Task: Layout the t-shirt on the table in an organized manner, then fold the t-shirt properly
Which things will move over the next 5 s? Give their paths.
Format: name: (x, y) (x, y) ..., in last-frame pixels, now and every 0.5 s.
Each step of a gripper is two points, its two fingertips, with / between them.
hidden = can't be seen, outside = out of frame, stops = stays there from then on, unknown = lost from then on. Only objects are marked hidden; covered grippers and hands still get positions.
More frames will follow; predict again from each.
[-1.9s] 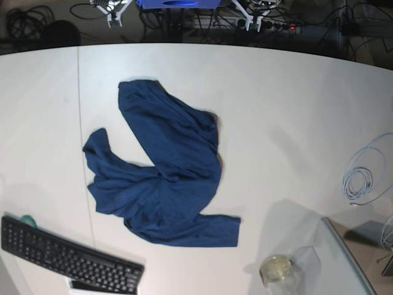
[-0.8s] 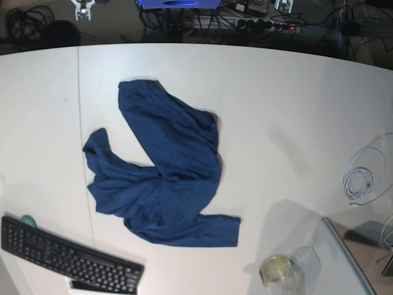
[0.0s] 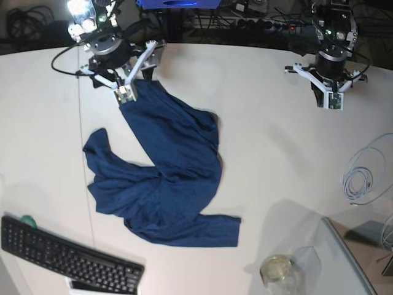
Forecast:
dark blue long-sleeved t-shirt: (165, 173) (165, 173) (165, 174) (162, 176) (160, 178) (160, 178) (160, 180) (170, 187) (176, 190) (181, 183) (184, 178)
robot's left gripper: (321, 102)/(321, 102) (334, 87)/(322, 86) (303, 92)/(298, 91) (235, 103)/(229, 100) (218, 115)/(191, 94) (195, 139)/(170, 116) (187, 127)/(176, 116) (232, 153)/(230, 152) (227, 208)/(225, 206) (258, 138)/(256, 137) (249, 115)/(235, 107)
robot's right gripper: (149, 83)/(126, 90) (151, 83)/(130, 90) (141, 94)/(140, 95) (111, 119)/(109, 119) (106, 121)/(105, 121) (106, 120)/(105, 121) (106, 121)/(105, 121) (112, 106)/(111, 107) (95, 155)/(95, 155) (115, 133)/(114, 133) (113, 140)/(113, 140)

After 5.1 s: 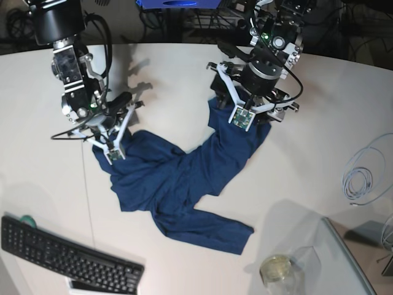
dark blue long-sleeved t-shirt: (185, 177) (185, 175) (185, 175) (185, 174) (145, 172) (124, 171) (120, 171) (120, 173) (145, 155) (162, 141) (166, 138)
robot's left gripper: (250, 121)/(220, 106) (262, 204)/(222, 191) (358, 160)/(358, 160) (362, 136)/(361, 136) (318, 141)/(318, 140) (349, 113)/(349, 113) (354, 103)/(353, 103) (348, 104)/(348, 104) (328, 131)/(328, 131) (233, 155)/(233, 155) (236, 150)/(236, 150)
robot's right gripper: (119, 135)/(119, 135) (163, 121)/(142, 130) (237, 103)/(214, 125) (218, 104)/(215, 106) (84, 115)/(82, 116) (73, 164)/(44, 167) (120, 174)/(96, 180) (111, 172)/(110, 172) (198, 98)/(197, 99) (153, 128)/(134, 139) (98, 129)/(79, 133)

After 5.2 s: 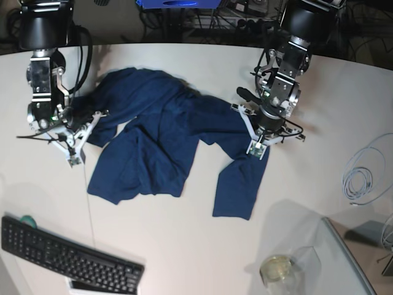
dark blue long-sleeved t-shirt: (167, 136) (163, 141) (165, 142) (165, 141) (165, 141) (165, 141) (161, 150) (154, 167) (153, 171) (151, 168) (150, 165)
robot's left gripper: (259, 139)/(259, 139) (291, 112)/(291, 112) (287, 148)/(287, 148) (192, 198)/(174, 189) (176, 195)/(158, 183) (179, 189)/(171, 184) (182, 199)/(181, 199) (196, 266)/(195, 265) outside outside (231, 292)/(229, 292)
robot's right gripper: (87, 133)/(82, 134) (30, 146)/(29, 146) (32, 110)/(31, 110) (32, 113)/(31, 113) (32, 112)/(32, 112) (33, 112)/(32, 112) (31, 113)/(31, 113) (2, 160)/(1, 160) (19, 132)/(19, 132) (29, 142)/(28, 143) (20, 119)/(20, 119)

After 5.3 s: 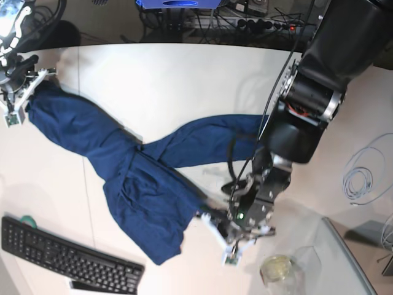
dark blue long-sleeved t-shirt: (149, 163) (151, 162) (151, 162) (153, 162) (156, 163) (154, 167) (151, 159) (142, 155) (126, 159) (123, 166) (131, 171)
robot's left gripper: (228, 236)/(227, 236) (240, 187)/(239, 187) (293, 187)/(264, 190) (275, 133)/(251, 132) (272, 134)/(260, 132) (278, 133)/(275, 132) (284, 134)/(281, 133) (274, 148)/(273, 148) (215, 233)/(214, 233) outside (192, 279)/(149, 269)
robot's right gripper: (31, 101)/(31, 101) (37, 103)/(16, 106) (88, 150)/(66, 160) (112, 145)/(93, 155) (85, 149)/(84, 149) (48, 181)/(46, 182) (75, 101)/(73, 101) (64, 91)/(41, 105) (54, 103)/(31, 113) (67, 86)/(44, 96) (72, 94)/(49, 103)

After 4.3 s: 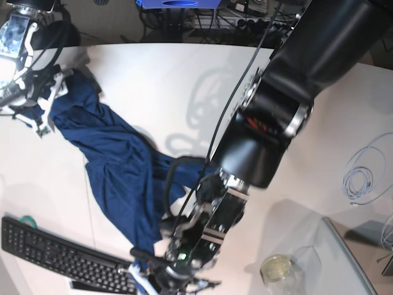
dark blue long-sleeved t-shirt: (120, 163) (129, 170) (131, 171) (131, 171) (134, 167) (142, 158) (145, 156) stops
robot's left gripper: outside outside (148, 212)/(139, 207) (178, 179)/(177, 179) (221, 167)/(221, 167) (251, 141)/(251, 141) (262, 150)/(262, 150) (272, 146)/(272, 146) (273, 149)/(272, 149) (273, 147)/(273, 147) (286, 156)/(286, 156)
robot's right gripper: (61, 95)/(39, 105) (70, 89)/(47, 99) (56, 118)/(32, 124) (44, 146)/(22, 142) (39, 132)/(38, 132) (12, 122)/(12, 122) (40, 102)/(34, 103) (45, 125)/(25, 126) (34, 121)/(14, 127) (47, 112)/(29, 123) (17, 147)/(17, 147)

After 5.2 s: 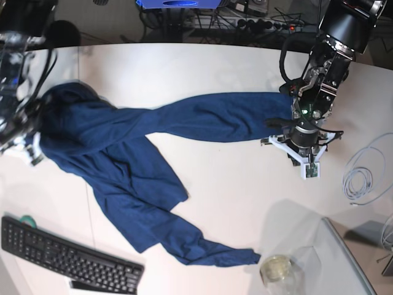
dark blue long-sleeved t-shirt: (147, 157) (146, 159) (144, 155) (143, 151) (142, 147) (130, 146) (121, 147) (116, 147) stops
robot's left gripper: (296, 162)/(296, 162) (271, 151)/(271, 151) (262, 129)/(262, 128) (286, 125)/(286, 125) (282, 129)/(282, 129) (294, 142)/(293, 142) (294, 147)/(294, 147) (295, 150)/(295, 150) (296, 146)/(296, 146) (299, 141)/(299, 141) (299, 144)/(299, 144)
robot's right gripper: (23, 129)/(22, 130) (77, 79)/(77, 80) (50, 54)/(31, 70) (39, 132)/(13, 138) (59, 142)/(41, 145) (8, 157)/(7, 157) outside (16, 171)/outside (99, 166)/(79, 176) (116, 168)/(102, 174) (94, 180)/(94, 180)

